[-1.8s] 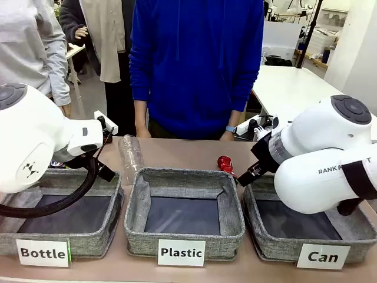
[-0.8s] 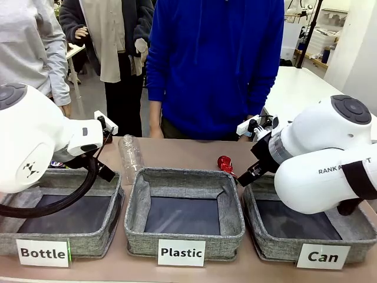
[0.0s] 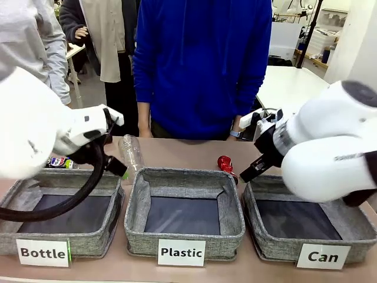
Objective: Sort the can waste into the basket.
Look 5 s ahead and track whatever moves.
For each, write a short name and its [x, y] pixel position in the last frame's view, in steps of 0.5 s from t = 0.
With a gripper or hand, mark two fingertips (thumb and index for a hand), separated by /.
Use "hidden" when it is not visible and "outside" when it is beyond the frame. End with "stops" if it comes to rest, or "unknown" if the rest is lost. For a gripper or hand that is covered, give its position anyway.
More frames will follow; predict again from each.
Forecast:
large clear plastic bottle: [131, 159] [131, 159] [131, 159] [131, 159] [131, 159] [140, 150] [150, 139] [157, 136] [172, 180] [185, 213] [185, 212]
hand on the left: [152, 140]/[148, 147] [149, 140]/[145, 147] [149, 139]/[145, 146] [153, 120]/[153, 127] [149, 128]/[143, 136] [150, 130]/[138, 147] [152, 126]/[136, 151] [148, 124]/[139, 146] [162, 148]/[142, 174] [173, 141]/[158, 161] [168, 125]/[164, 131]
hand on the right: [226, 143]/[230, 150] [221, 142]/[225, 149] [221, 142]/[225, 149] [221, 142]/[225, 149] [221, 142]/[225, 149] [221, 142]/[225, 149] [221, 142]/[225, 149] [220, 142]/[224, 149] [220, 142]/[224, 149] [219, 142]/[223, 149] [217, 142]/[220, 149]
robot's left gripper: [126, 175]/[105, 166] [59, 131]/[50, 128] outside outside outside outside outside outside [16, 135]/[0, 131] [21, 134]/[4, 132] [47, 151]/[43, 139]
robot's right gripper: [263, 165]/[243, 178] [313, 157]/[306, 154] outside outside outside stops

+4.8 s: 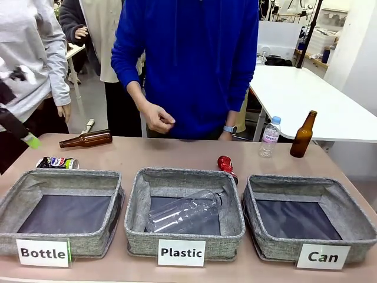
dark brown glass bottle: [89, 139] [89, 139] [89, 139] [89, 139] [89, 139] [89, 139] [89, 139] [89, 139] [94, 137] [115, 127] [130, 115]
hand on the left: [174, 122]/[170, 128] [158, 129]/[154, 135] [142, 136]/[138, 142] [142, 137]/[138, 144] [145, 137]/[142, 144] [144, 137]/[139, 143] [122, 138]/[108, 140] [100, 139]/[77, 137] [102, 138]/[80, 139] [117, 120]/[101, 133] [121, 109]/[119, 126]
hand on the right: [219, 142]/[222, 149] [214, 141]/[218, 148] [209, 140]/[213, 148] [209, 140]/[213, 148] [210, 141]/[215, 148] [212, 141]/[216, 148] [215, 141]/[218, 148] stops
robot's left gripper: [35, 145]/[26, 137] [50, 152]/[50, 140] [56, 158]/[63, 143] [65, 156]/[71, 139] [62, 158]/[72, 139] [58, 173]/[70, 156] [55, 168]/[66, 152] [57, 168]/[64, 159] [39, 144]/[44, 136] outside outside

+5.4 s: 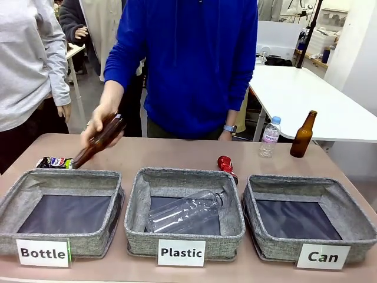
dark brown glass bottle: [101, 140] [73, 190] [62, 210] stops
hand on the left: [99, 130]/[84, 148] [89, 180]/[70, 196] [98, 172]/[82, 184] [129, 139]/[122, 146] [141, 132]/[138, 136] [137, 135]/[133, 140] [133, 138]/[129, 144] [133, 139]/[130, 145] [135, 139]/[132, 145] [138, 139]/[134, 145] [142, 139]/[139, 145]
hand on the right: [219, 141]/[222, 149] [218, 141]/[222, 148] [216, 141]/[220, 148] [211, 141]/[215, 148] [209, 141]/[213, 148] [208, 141]/[212, 148] [207, 141]/[212, 148] [209, 141]/[213, 148] [210, 141]/[215, 148] [227, 137]/[232, 145] [281, 126]/[293, 129]
robot's left gripper: outside outside outside outside outside [25, 137]/[32, 117] [53, 152]/[66, 132] [59, 167]/[75, 149] [54, 174]/[69, 157] [55, 179]/[69, 162] [57, 181]/[70, 165]

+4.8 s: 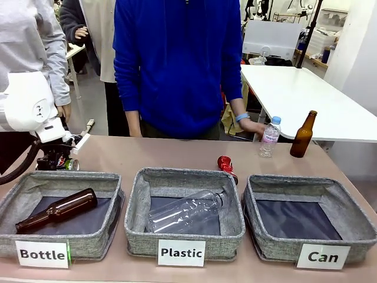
amber glass bottle: [303, 136] [303, 136] [284, 119] [266, 102] [247, 84] [217, 96] [188, 107] [157, 129] [127, 164] [97, 200] [77, 220]
crushed black Pepsi can: [58, 165] [58, 165] [54, 147] [49, 130] [45, 113] [38, 106] [30, 99] [26, 96] hidden hidden hidden
hand on the left: [141, 139]/[138, 145] [143, 139]/[140, 145] [144, 138]/[140, 145] [145, 138]/[141, 145] [145, 138]/[142, 145] [158, 126]/[153, 138] [170, 115]/[164, 130] [169, 117]/[159, 133] [148, 140]/[130, 151] [128, 163]/[100, 169] [128, 163]/[104, 165]
hand on the right: [267, 127]/[273, 134] [303, 125]/[325, 121] [286, 106]/[300, 107] [270, 86]/[275, 92] [254, 67]/[250, 77] [237, 85]/[231, 94] [219, 104]/[213, 110] [211, 119]/[205, 123] [216, 127]/[213, 133] [220, 136]/[221, 142] [222, 141]/[225, 148]
robot's left gripper: [56, 181]/[70, 165] [63, 178]/[68, 171] [64, 173]/[66, 171] [65, 167]/[65, 166] [59, 122]/[59, 122] [12, 129]/[12, 129] [33, 126]/[33, 126] [53, 107]/[53, 107] outside outside outside

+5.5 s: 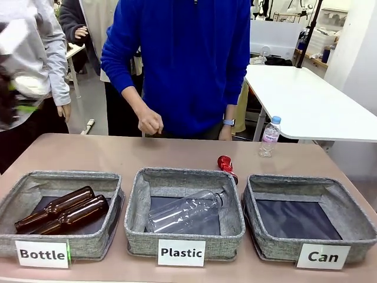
crushed black Pepsi can: [21, 99] [157, 111] [237, 133] [283, 154] [293, 165] [300, 186] [310, 218] stops
small water bottle with blue cap: [270, 137] [270, 137] [270, 137] [270, 137] [270, 137] [270, 137] [270, 137] [265, 137] [239, 134] [197, 139] [167, 170]
hand on the left: [161, 129]/[157, 129] [135, 137]/[131, 144] [135, 138]/[131, 144] [134, 138]/[130, 145] [135, 139]/[131, 146] [142, 139]/[139, 146] [153, 139]/[148, 146] [152, 139]/[148, 146] [149, 138]/[145, 145] [146, 137]/[142, 145] [144, 137]/[140, 144]
hand on the right: [219, 141]/[223, 148] [213, 141]/[217, 148] [211, 141]/[215, 148] [211, 141]/[215, 148] [214, 141]/[218, 148] [230, 139]/[239, 141] [254, 135]/[270, 130] [254, 133]/[270, 137] [235, 127]/[247, 143] [196, 127]/[201, 153] [180, 147]/[180, 178]
robot's left gripper: [43, 120]/[43, 120] [164, 131]/[164, 131] [261, 150]/[261, 150] [291, 172]/[291, 172] [297, 189]/[303, 171] [295, 189]/[302, 170] [295, 185]/[303, 165] [263, 146]/[268, 131] [149, 105]/[146, 100] [9, 106]/[8, 118] outside
robot's right gripper: outside outside outside outside outside outside outside outside [368, 188]/[376, 164] [341, 178]/[355, 147] [354, 161]/[375, 127]

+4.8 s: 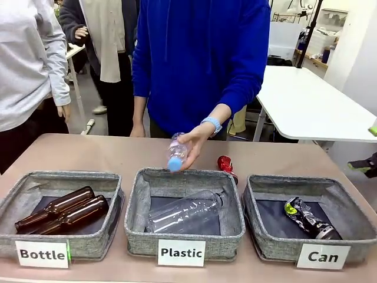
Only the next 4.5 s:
small water bottle with blue cap: [178, 152] [151, 198] [157, 198] stops
hand on the left: [144, 137]/[140, 144] [144, 137]/[140, 144] [143, 137]/[140, 144] [138, 138]/[134, 145] [131, 137]/[127, 145] [130, 138]/[126, 145] [131, 138]/[127, 145] [132, 139]/[128, 146] [140, 139]/[137, 146] [148, 139]/[145, 146]
hand on the right: [179, 139]/[183, 169] [181, 160]/[176, 193] [193, 139]/[186, 173] [219, 118]/[207, 137] [217, 135]/[217, 144] [216, 141]/[220, 148] [217, 141]/[221, 148] [219, 141]/[222, 148] outside outside
robot's right gripper: [352, 163]/[373, 130] [349, 163]/[369, 129] [349, 164]/[369, 130] [348, 165]/[366, 132] [297, 156]/[279, 132] [261, 157]/[230, 148] [255, 154]/[225, 149] [246, 153]/[219, 149] [241, 166]/[216, 165] [237, 172]/[214, 172]

